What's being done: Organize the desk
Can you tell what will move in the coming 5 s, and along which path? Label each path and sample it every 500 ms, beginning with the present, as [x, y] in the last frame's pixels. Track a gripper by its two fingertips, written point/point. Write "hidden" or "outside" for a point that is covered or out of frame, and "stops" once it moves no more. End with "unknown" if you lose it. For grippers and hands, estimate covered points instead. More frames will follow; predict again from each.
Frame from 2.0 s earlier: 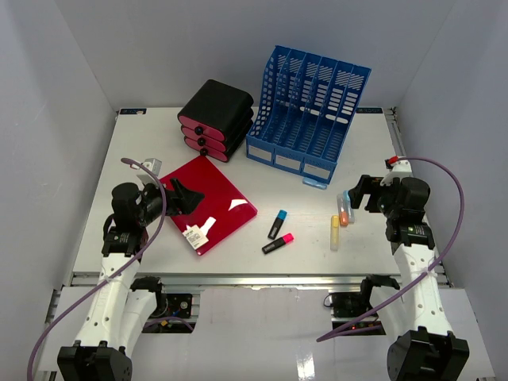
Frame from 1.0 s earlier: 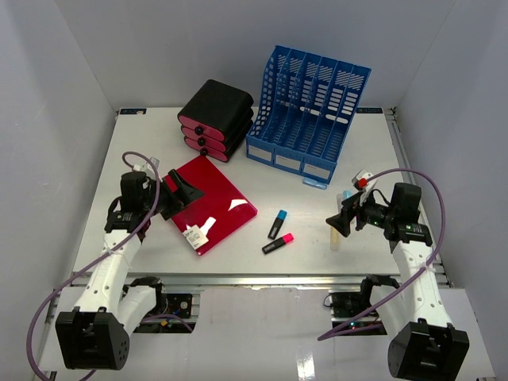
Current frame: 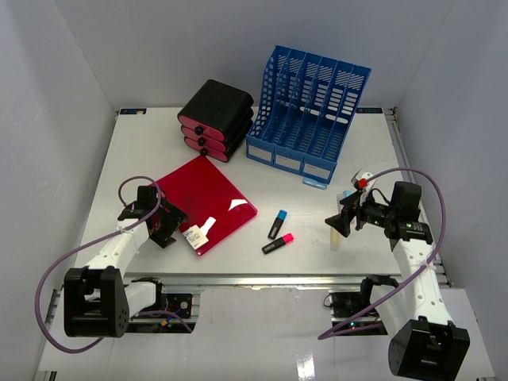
red folder: [202, 203] [201, 203] [200, 204] [201, 202] [207, 198] [210, 190] [225, 190] [230, 183] [234, 175] [235, 169] [241, 167]
robot's left gripper: [174, 239]/[187, 221] [178, 232]/[186, 219] [181, 230]/[185, 223] [181, 223]/[182, 220] [184, 209]/[186, 207] [187, 198]/[189, 196] [196, 199]/[197, 198] [199, 191]/[200, 190] [201, 184]/[202, 183] [203, 178]/[204, 177] [205, 178]/[206, 177]
robot's right gripper: [325, 219]/[339, 202] [325, 219]/[339, 202] [325, 220]/[338, 202] [324, 220]/[337, 202] [323, 222]/[335, 204] [319, 212]/[328, 195] [290, 207]/[294, 197] [278, 187]/[282, 184] [268, 178]/[269, 176] [265, 171]/[264, 177] [263, 171]/[262, 174]

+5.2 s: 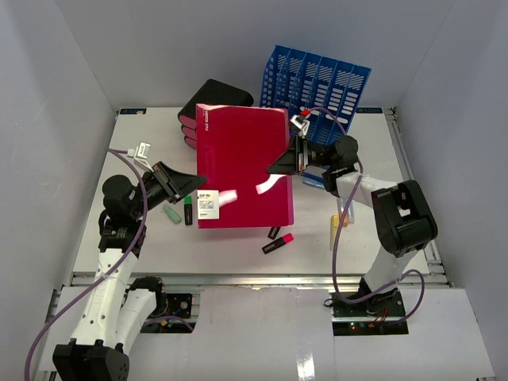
red folder: [244, 166] [247, 172] [248, 181] [246, 186] [239, 161] [231, 105] [240, 66] [248, 52] [261, 49] [271, 46] [268, 44]
robot's left gripper: [205, 179]/[206, 178] [207, 184]/[214, 182] [220, 181]/[223, 186] [228, 184]/[229, 185] [219, 167]/[220, 168] [218, 107]/[220, 107] [231, 64]/[234, 65] [238, 51]/[240, 52] [253, 49]/[256, 50] [264, 38]/[267, 39] [260, 41]/[263, 43]
robot's right gripper: [265, 170]/[265, 170] [274, 178]/[274, 177] [272, 188]/[272, 188] [274, 191]/[273, 187] [303, 178]/[304, 163] [311, 211]/[317, 189] [313, 224]/[320, 201] [316, 223]/[324, 201] stops

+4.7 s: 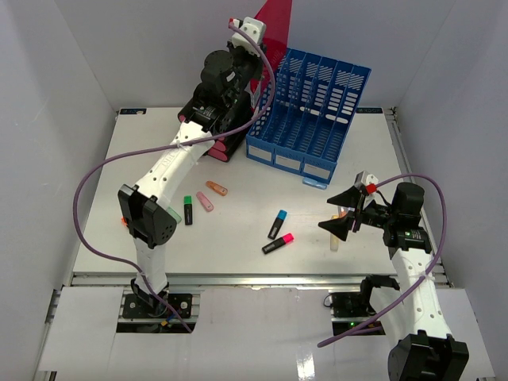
red folder: [268, 44] [269, 46] [271, 62] [271, 77] [270, 75] [269, 83] [268, 90] [267, 92] stops
robot's left gripper: [262, 43]/[265, 44] [262, 46]/[265, 47] [264, 65]/[267, 66] [267, 81]/[270, 82] [264, 76]/[266, 76] [266, 80]/[268, 81] [260, 100]/[268, 102] [245, 77]/[269, 84] [170, 116]/[195, 114] [174, 154]/[186, 144] [187, 142]/[194, 133]

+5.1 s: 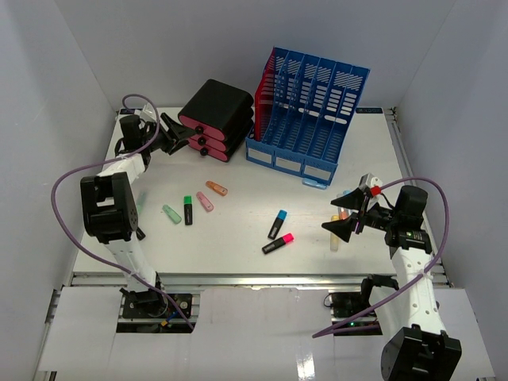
pink drawer with black knob: [211, 117] [211, 117] [211, 117] [211, 117] [204, 133] [201, 138] [200, 140] [198, 144] stops
robot's left gripper: [188, 141]/[195, 132] [194, 137]/[199, 129] [199, 132]/[203, 125] [199, 134]/[202, 129] [192, 150]/[195, 146] [190, 155]/[194, 151] [186, 157]/[194, 149] [178, 159]/[189, 149] [170, 168]/[184, 159] [167, 204]/[181, 190] [160, 224]/[174, 208]

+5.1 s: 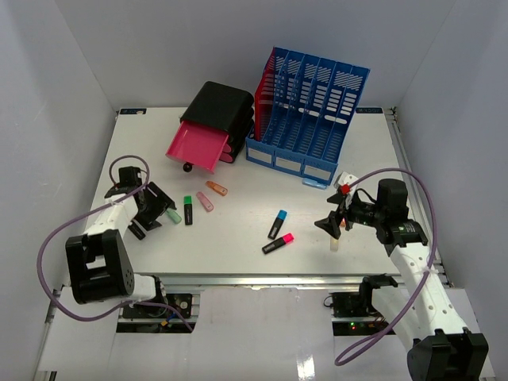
small pale green utility knife: [171, 214] [171, 215] [169, 214] [174, 193] [191, 145] [200, 145] [202, 154] stops
robot's left gripper: [160, 224]/[174, 209] [165, 218]/[179, 207] [166, 220]/[171, 216] [169, 190]/[174, 185] [191, 143]/[195, 138] [199, 146]/[203, 140] [197, 148]/[207, 134] [167, 147]/[187, 137] [162, 196]/[182, 189] [164, 201]/[183, 193] [164, 203]/[182, 196]
robot's right gripper: [314, 222]/[326, 200] [317, 223]/[330, 201] [317, 223]/[330, 201] [317, 224]/[330, 201] [317, 225]/[330, 203] [317, 226]/[329, 204] [311, 230]/[317, 205] [255, 220]/[260, 196] [221, 198]/[233, 180] [217, 195]/[229, 182] [220, 192]/[227, 185]

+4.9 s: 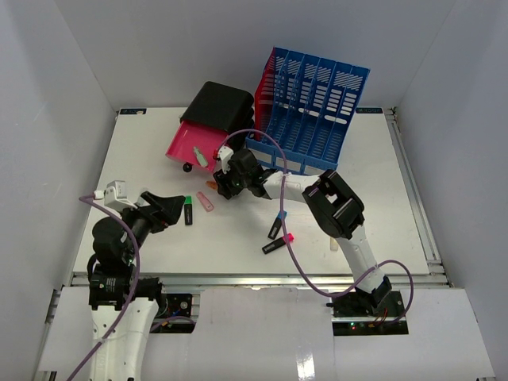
small orange utility knife: [217, 187] [217, 186] [228, 200] [219, 171] [202, 142] [203, 148] [203, 153] stops
robot's left gripper: [164, 202]/[182, 195] [165, 206]/[183, 199] [173, 215]/[188, 205] [181, 222]/[194, 210] [183, 223]/[196, 209] [187, 225]/[200, 209] [198, 226]/[212, 212] [200, 207]/[218, 196] [200, 210]/[216, 201] [197, 211]/[212, 203] [200, 208]/[206, 204]
robot's right gripper: [219, 192]/[228, 183] [221, 192]/[226, 186] [233, 204]/[237, 198] [232, 183]/[235, 175] [209, 146]/[213, 140] [208, 148]/[218, 135] [222, 168]/[232, 141] [296, 203]/[306, 177] [316, 208]/[328, 184] [320, 208]/[332, 184] [321, 209]/[334, 184]

